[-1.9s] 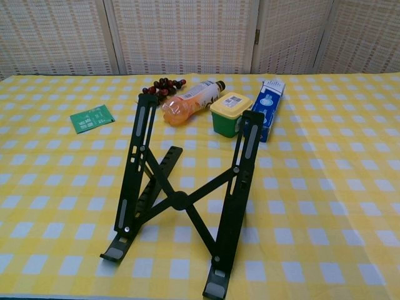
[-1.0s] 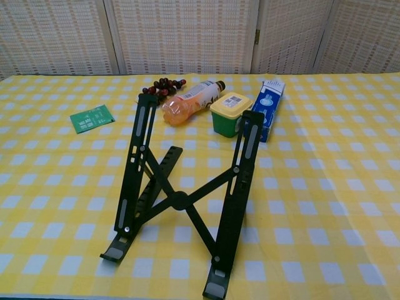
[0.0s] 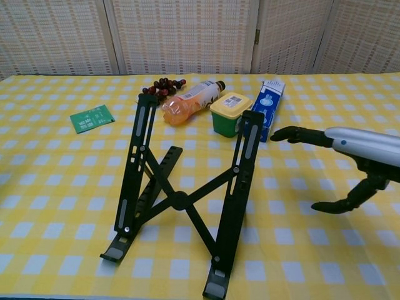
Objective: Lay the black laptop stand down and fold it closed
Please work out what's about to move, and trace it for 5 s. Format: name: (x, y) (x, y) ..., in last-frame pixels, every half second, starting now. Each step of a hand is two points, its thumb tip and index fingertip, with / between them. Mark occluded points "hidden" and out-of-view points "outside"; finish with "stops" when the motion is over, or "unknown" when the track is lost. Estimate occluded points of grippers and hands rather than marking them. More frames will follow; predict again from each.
black folding laptop stand: (186, 196) (185, 195) (177, 191) (162, 180) (158, 183) (156, 188) (152, 193) (151, 197) (153, 202) (156, 206) (156, 206)
left robot hand: outside outside outside outside outside (53, 208)/(79, 132) (71, 227)/(106, 149) (79, 234)/(106, 173) (89, 216)/(111, 163) (90, 223)/(114, 169) (92, 229)/(116, 174)
right robot hand: (312, 206)/(271, 139) (253, 200)/(223, 135) (203, 175)/(189, 119) (185, 157)/(172, 103) (199, 181)/(171, 114) (218, 202)/(176, 123) (217, 219)/(169, 133) (211, 240)/(160, 147) (210, 274)/(159, 176) (211, 271)/(168, 180) (209, 241)/(179, 179)

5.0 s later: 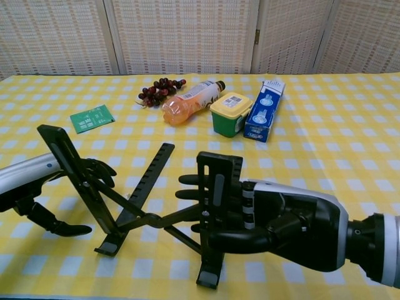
black folding laptop stand: (156, 206) (156, 206) (156, 206) (156, 206) (156, 206) (157, 206) (158, 206) (158, 204) (159, 209) (161, 205) (164, 202)
left robot hand: (92, 229)/(116, 174) (93, 232)/(119, 175) (99, 234)/(123, 181) (107, 233)/(127, 188) (110, 230)/(129, 192) (108, 226)/(127, 191) (109, 225)/(126, 196) (110, 223)/(122, 198) (107, 228)/(122, 198) (96, 212)/(122, 170) (84, 192)/(109, 145)
right robot hand: (209, 241)/(179, 179) (214, 224)/(183, 172) (211, 200)/(179, 137) (211, 187)/(179, 117) (214, 192)/(183, 123) (216, 196)/(184, 126) (221, 201)/(188, 129) (220, 205)/(187, 132) (208, 208)/(176, 134) (210, 212)/(180, 137) (197, 196)/(180, 123)

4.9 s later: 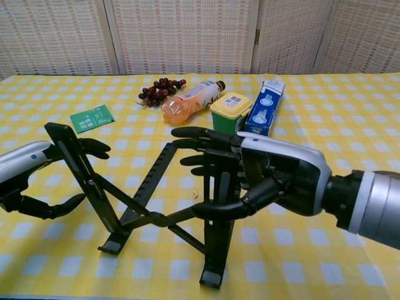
black folding laptop stand: (161, 205) (179, 189) (182, 202) (183, 205) (184, 205) (186, 205) (186, 205) (184, 204) (181, 200) (181, 203) (181, 204)
left robot hand: (85, 195)/(111, 149) (79, 181)/(104, 132) (87, 164)/(115, 119) (109, 175)/(145, 122) (139, 177)/(174, 124) (148, 174)/(179, 121) (147, 176)/(178, 123) (148, 178)/(177, 125) (154, 182)/(184, 127) (153, 176)/(181, 120) (134, 157)/(158, 100)
right robot hand: (193, 210)/(171, 132) (212, 142)/(213, 85) (271, 103)/(271, 36) (272, 141)/(242, 84) (255, 196)/(234, 164) (252, 216)/(233, 190) (243, 222)/(224, 199) (233, 222)/(213, 199) (215, 214)/(196, 193) (210, 210)/(180, 173) (213, 223)/(155, 176)

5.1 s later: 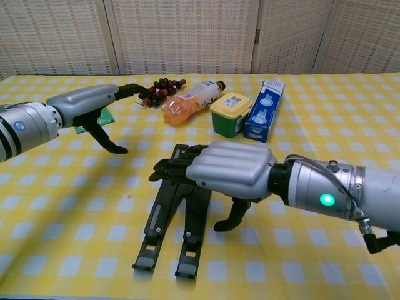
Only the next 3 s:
black folding laptop stand: (181, 204) (181, 204) (182, 204) (184, 202) (188, 199) stops
left robot hand: (128, 151)/(151, 94) (116, 150)/(137, 93) (113, 150)/(133, 94) (112, 150)/(131, 93) (106, 145)/(125, 87) (65, 129)/(82, 70) (17, 112)/(29, 50)
right robot hand: (214, 228)/(149, 179) (211, 228)/(140, 199) (207, 230)/(145, 206) (203, 227)/(155, 208) (207, 211)/(160, 184) (272, 172)/(217, 117) (352, 136)/(314, 63)

